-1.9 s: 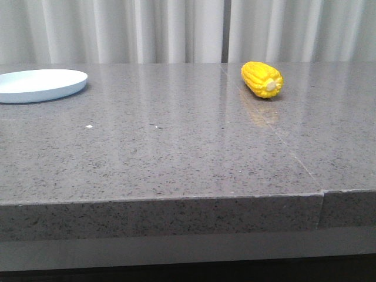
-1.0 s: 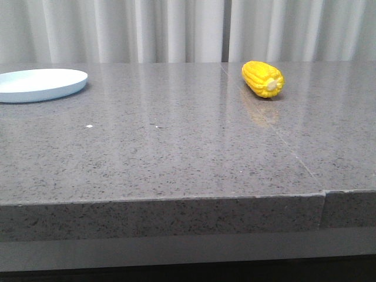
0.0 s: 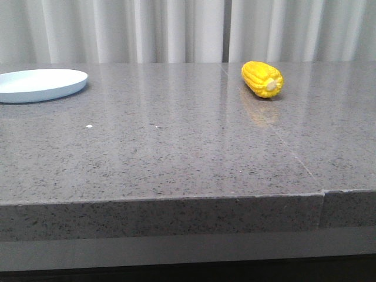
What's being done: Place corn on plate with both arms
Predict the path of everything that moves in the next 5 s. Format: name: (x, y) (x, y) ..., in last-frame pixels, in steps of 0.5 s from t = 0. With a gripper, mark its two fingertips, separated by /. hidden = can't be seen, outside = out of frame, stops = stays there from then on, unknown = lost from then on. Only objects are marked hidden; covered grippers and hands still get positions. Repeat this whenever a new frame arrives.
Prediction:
light blue plate: (35, 85) (35, 85) (35, 85) (35, 85) (35, 85) (37, 85) (47, 73) (109, 68) (175, 96) (175, 100) (175, 103)
robot's left gripper: outside outside outside outside outside outside outside (65, 35)/(66, 34) (128, 75)/(128, 75) (106, 71)/(126, 69) outside

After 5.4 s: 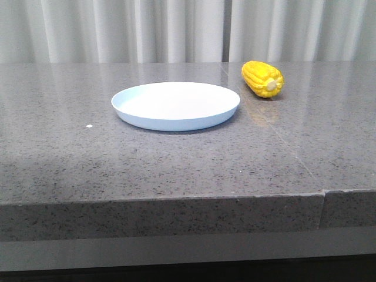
yellow corn cob: (262, 79) (262, 79) (262, 79) (263, 79) (267, 68) (215, 14) (185, 47) (180, 72) (180, 87) (180, 90) (180, 90)
robot's right gripper: outside outside (290, 15)/(329, 21) (247, 64)/(278, 66) (251, 80)/(272, 81) (207, 5)/(233, 9) (149, 47)/(179, 54) (164, 83)/(191, 87) (163, 76)/(202, 82) outside outside

